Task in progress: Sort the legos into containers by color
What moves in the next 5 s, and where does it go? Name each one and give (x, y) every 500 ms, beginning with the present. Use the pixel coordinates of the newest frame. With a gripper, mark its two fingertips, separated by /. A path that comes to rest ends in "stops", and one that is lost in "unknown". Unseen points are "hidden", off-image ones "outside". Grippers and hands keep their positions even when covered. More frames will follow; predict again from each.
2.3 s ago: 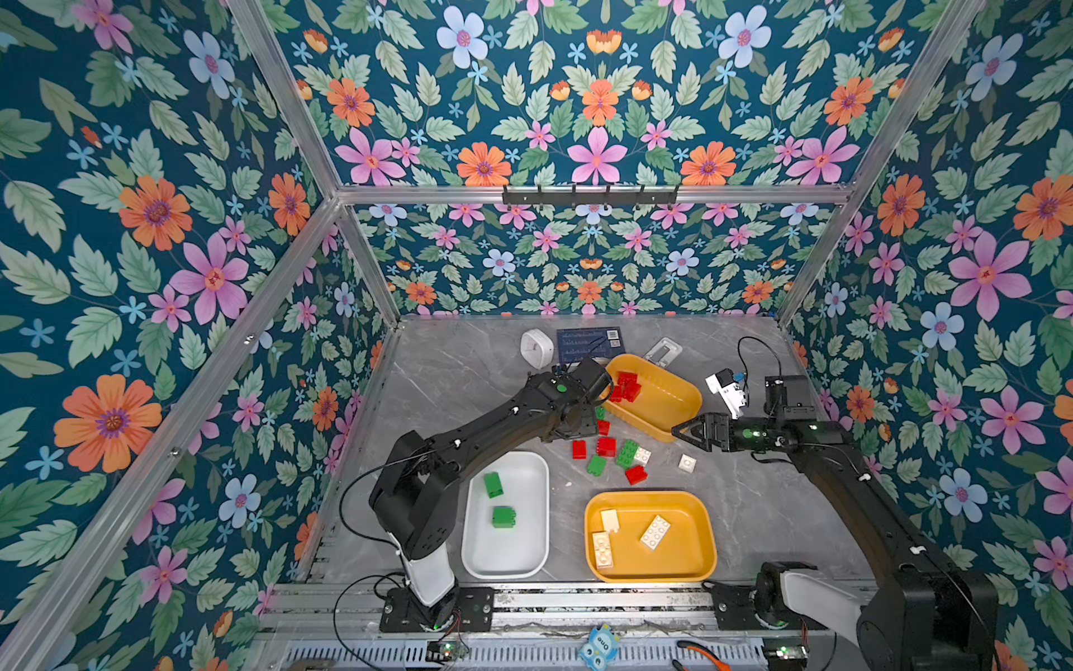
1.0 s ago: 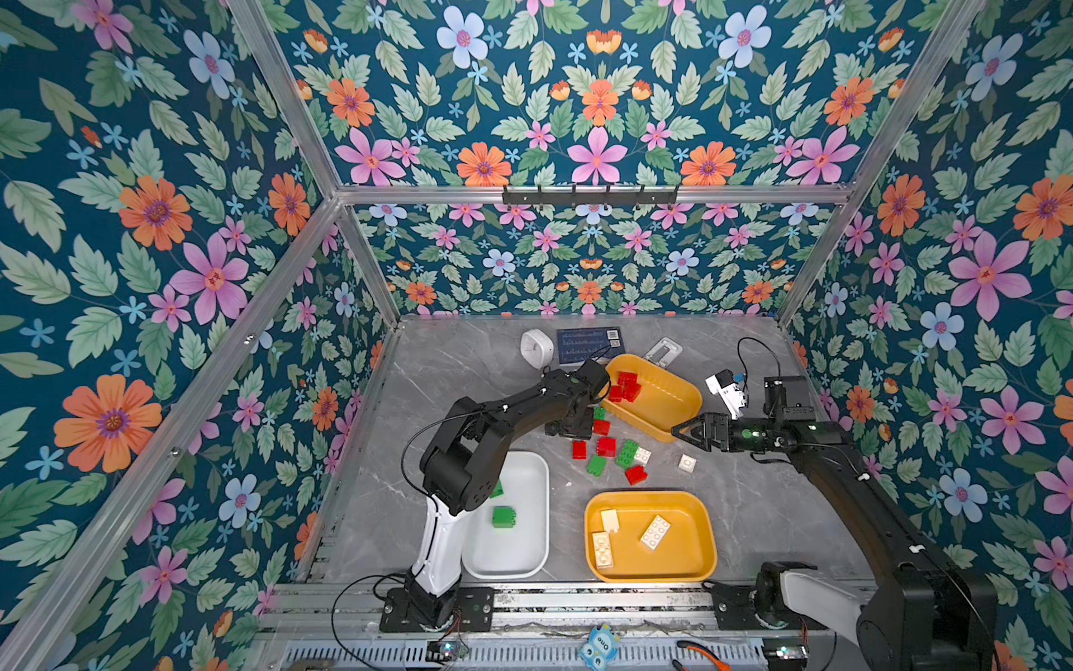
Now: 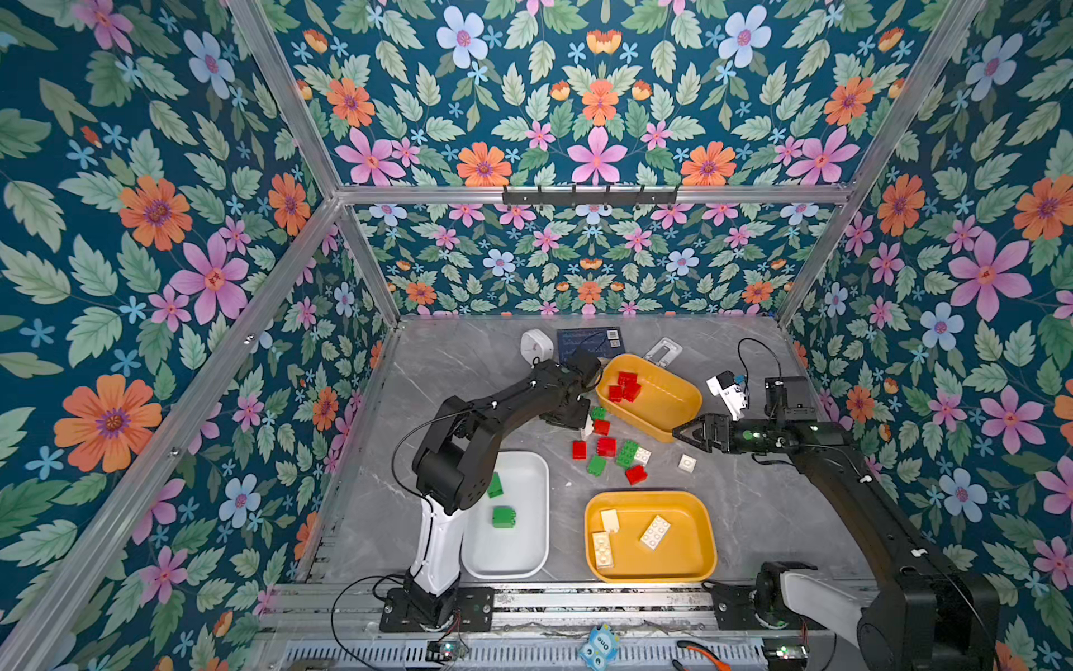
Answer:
long white lego: (585, 424) hidden (585, 424) hidden (585, 424) hidden hidden hidden hidden hidden (624, 540)
robot's left gripper: (562, 421)/(573, 423) (604, 457)/(617, 460) (621, 503)/(638, 507) (604, 462)/(633, 468) (575, 420)/(602, 421) (572, 424)/(592, 426) (568, 424)/(587, 427) (569, 421)/(580, 423) (594, 427)/(607, 430) (617, 508)/(631, 512) (612, 488)/(644, 496)

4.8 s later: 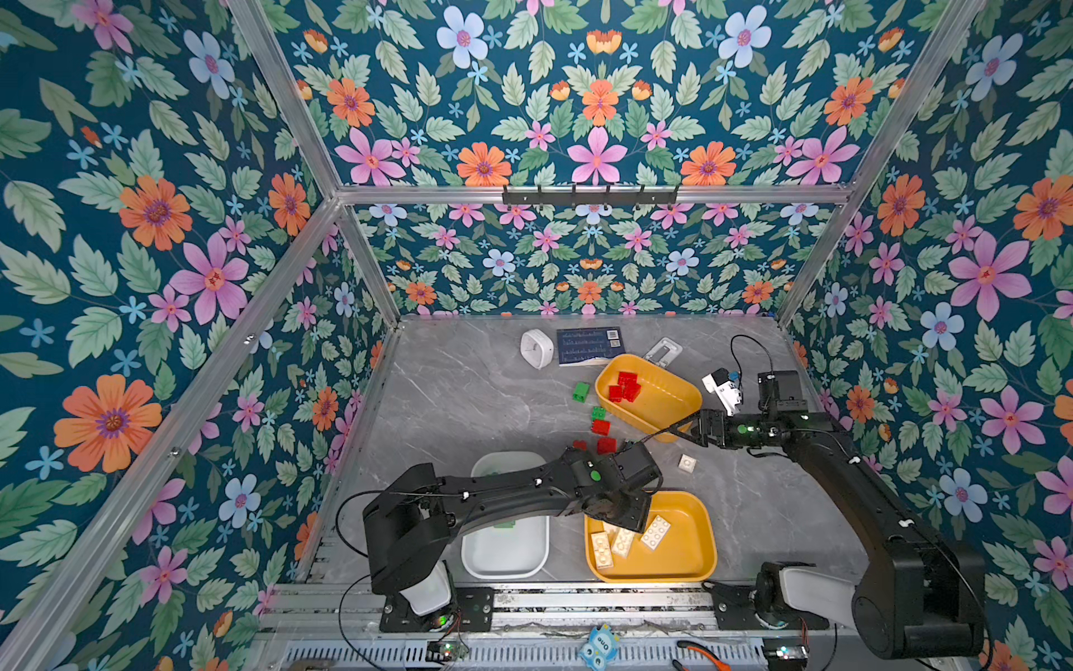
red lego: (578, 450) (578, 450) hidden hidden hidden (637, 406) stops
robot's left gripper: (615, 510)/(644, 519) (574, 438)/(604, 440) (566, 448)/(590, 450) (575, 449)/(586, 450) (603, 404)/(615, 404) (626, 392)/(643, 395) (600, 372)/(628, 378) (565, 386)/(590, 394) (567, 385)/(589, 392) (572, 386)/(587, 391) (566, 379)/(578, 382)

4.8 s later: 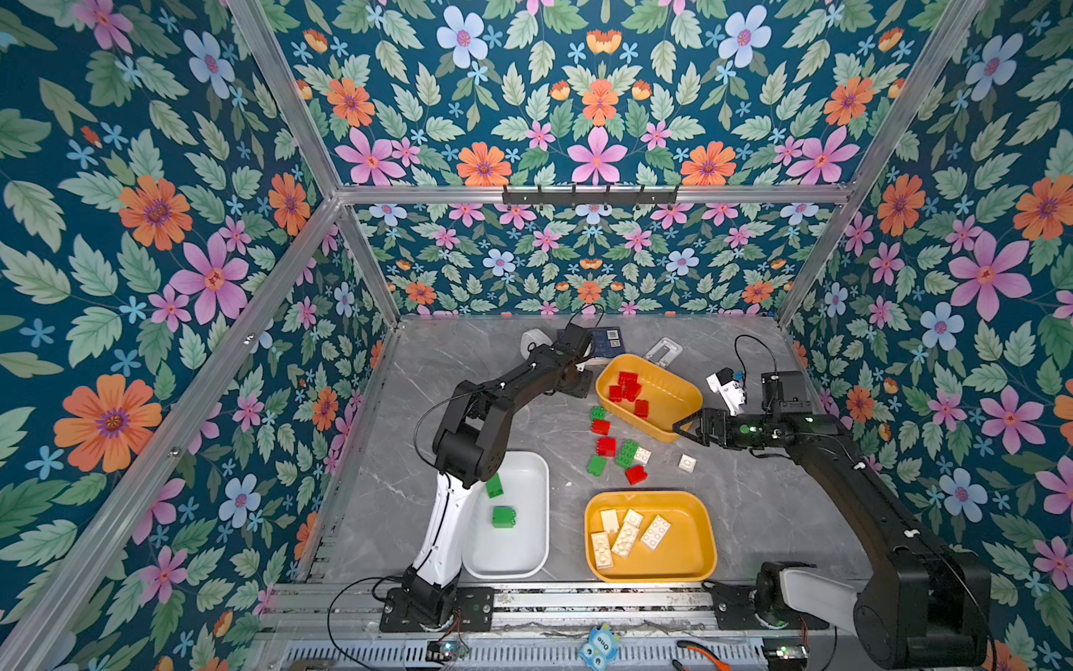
robot's left gripper: (571, 384)/(582, 387) (547, 404)/(560, 405) (510, 471)/(526, 470) (507, 449)/(536, 445) (565, 413)/(592, 413) (583, 415)/(607, 415) (580, 413)/(602, 414) (572, 409)/(590, 411) (572, 406)/(584, 408) (556, 416)/(568, 418) (516, 477)/(530, 477)

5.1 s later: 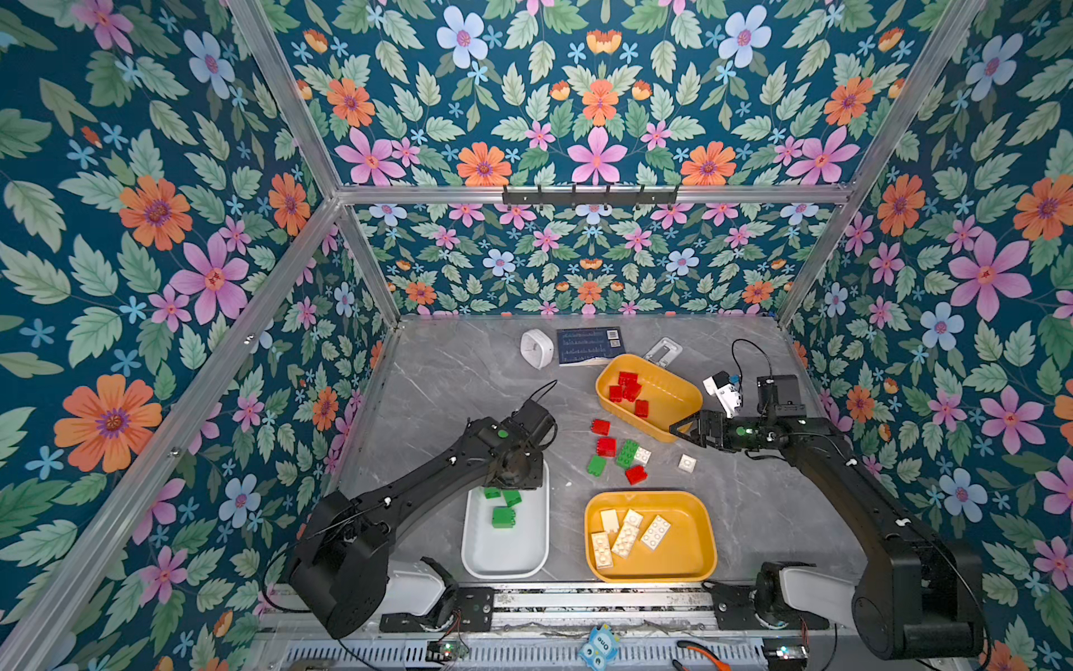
red lego: (600, 426) (600, 426) (600, 426) hidden (600, 429) hidden hidden (582, 441) hidden hidden hidden
robot's left gripper: (516, 480)/(531, 480) (522, 466)/(548, 464) (567, 428)/(593, 428) (587, 432)/(612, 423) (586, 429)/(604, 416) (589, 431)/(605, 417) (586, 434)/(600, 423) (563, 444)/(578, 436) (565, 449)/(581, 442) (574, 427)/(586, 423) (620, 377)/(633, 378)

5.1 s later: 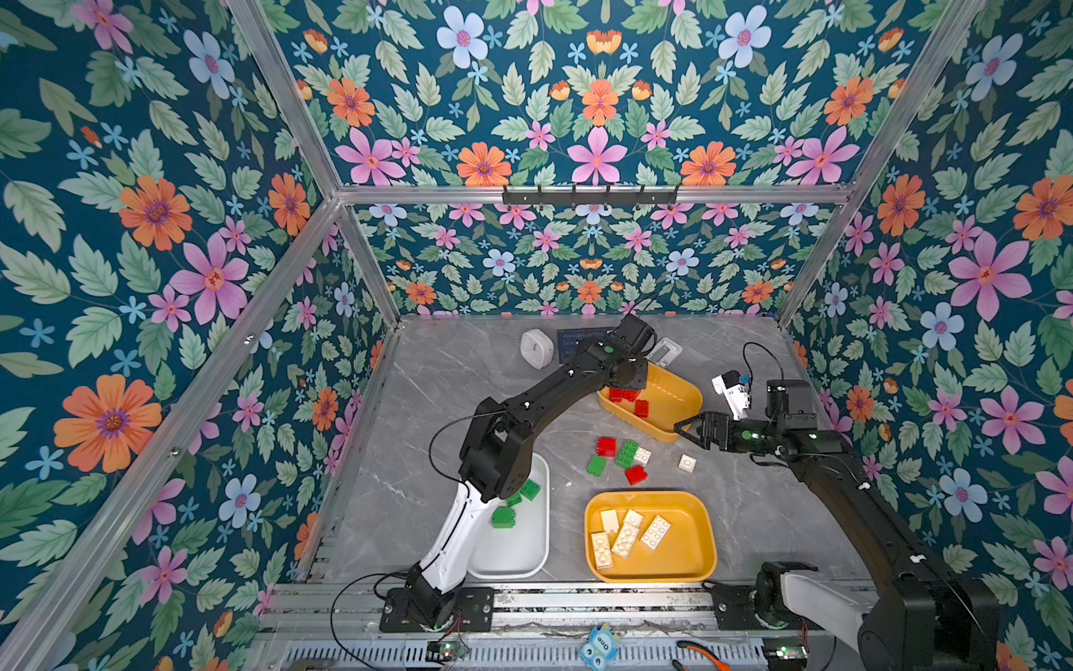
red lego: (605, 446) (605, 446) (605, 446) (605, 446) hidden hidden hidden hidden hidden (655, 393) (655, 393)
robot's left gripper: (626, 377)/(638, 378) (638, 373)/(663, 378) (617, 399)/(643, 411) (605, 427)/(616, 450) (607, 438)/(613, 460) (609, 440)/(612, 452) (625, 400)/(630, 411) (647, 380)/(655, 389) (639, 369)/(659, 382) (600, 419)/(624, 430) (583, 462)/(607, 470)

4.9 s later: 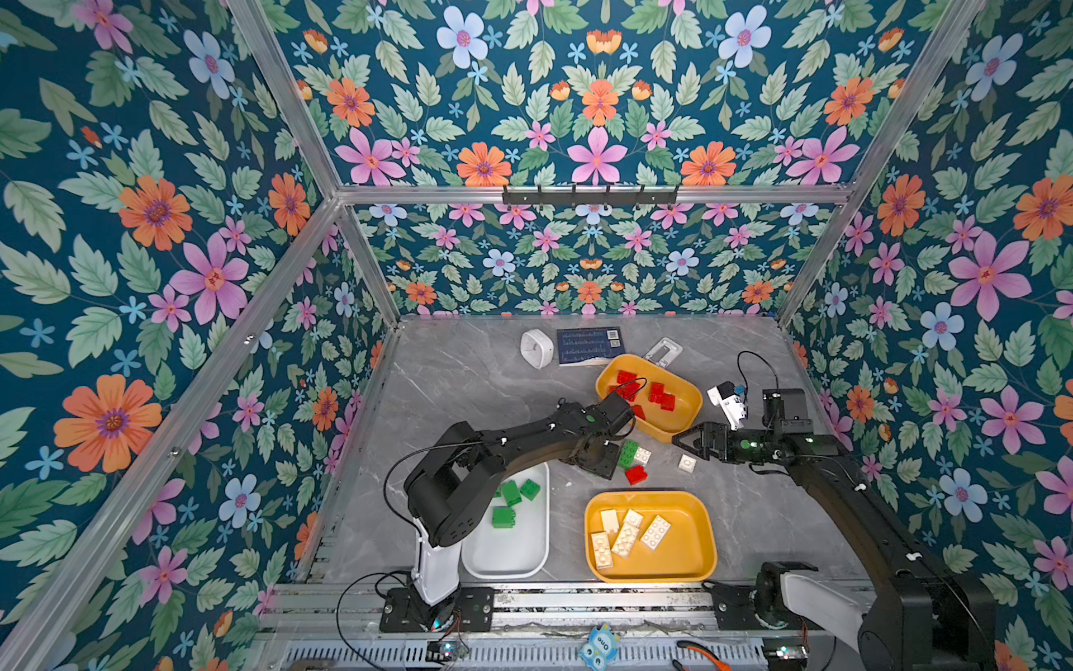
robot's left gripper: (584, 460)/(608, 469) (586, 464)/(597, 468) (585, 443)/(597, 447) (531, 474)/(545, 477) (512, 503)/(537, 506) (565, 450)/(593, 454) (604, 449)/(630, 455) (614, 455)/(632, 461) (611, 446)/(622, 451) (570, 459)/(583, 464) (509, 501)/(523, 502)

